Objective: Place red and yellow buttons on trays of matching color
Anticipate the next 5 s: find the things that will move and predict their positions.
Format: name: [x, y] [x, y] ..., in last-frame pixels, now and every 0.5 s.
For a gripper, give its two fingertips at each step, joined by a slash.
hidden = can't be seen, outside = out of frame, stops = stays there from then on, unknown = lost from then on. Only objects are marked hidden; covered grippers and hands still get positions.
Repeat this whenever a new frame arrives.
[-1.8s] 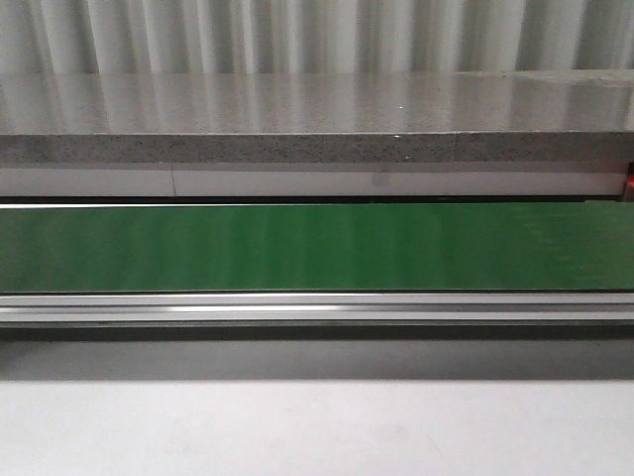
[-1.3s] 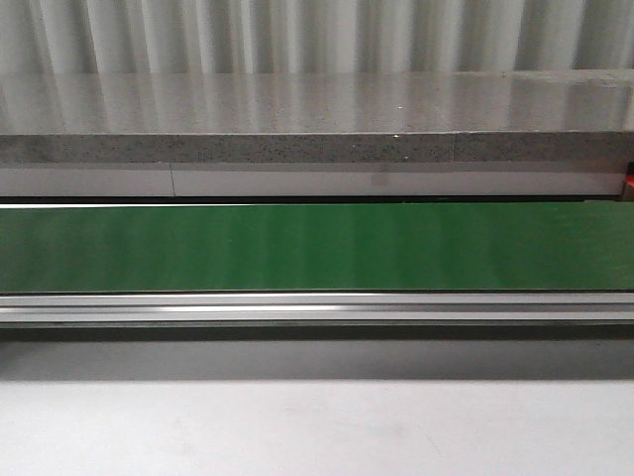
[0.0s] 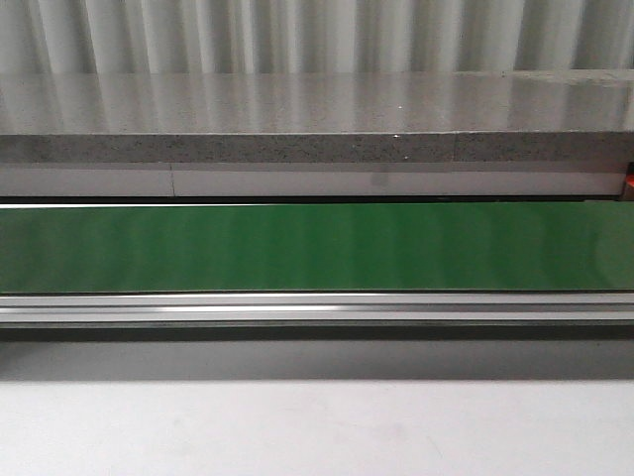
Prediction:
red mushroom push button: hidden [0, 218] [12, 206] [49, 204] [91, 204] [131, 204] [172, 204] [214, 204] [253, 203] [292, 203] [331, 203]

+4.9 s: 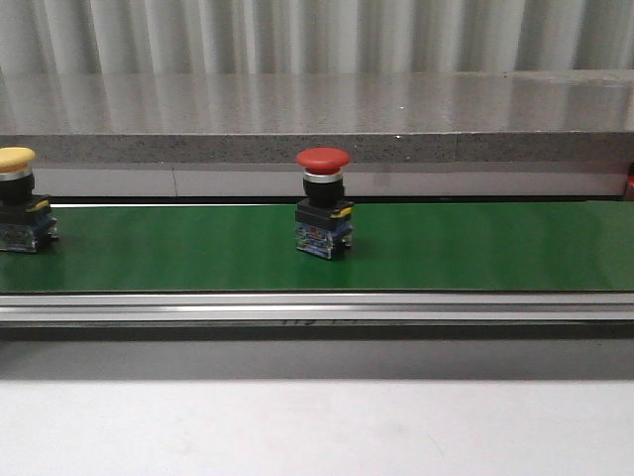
red mushroom push button: [324, 203] [362, 202] [402, 202] [442, 196] [480, 167] hidden hidden hidden hidden hidden hidden
yellow mushroom push button: [19, 200] [52, 199] [91, 199] [129, 199] [169, 198] [207, 198] [247, 198] [287, 198] [327, 197] [365, 197] [404, 197]
black robot gripper: outside [616, 70]/[632, 45] [475, 177]/[547, 151] [437, 198]/[498, 173] [470, 170]/[494, 158] outside outside outside outside outside outside

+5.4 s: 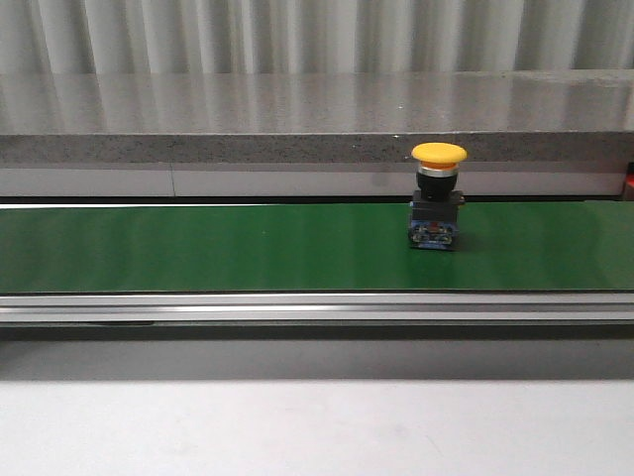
yellow mushroom push button: [437, 196] [477, 196] [518, 196] [559, 195] [599, 195] [620, 193] hidden hidden hidden hidden hidden
black robot gripper: outside outside outside [608, 82]/[632, 70] [571, 150]/[632, 143] [590, 184]/[632, 178] outside outside outside outside outside

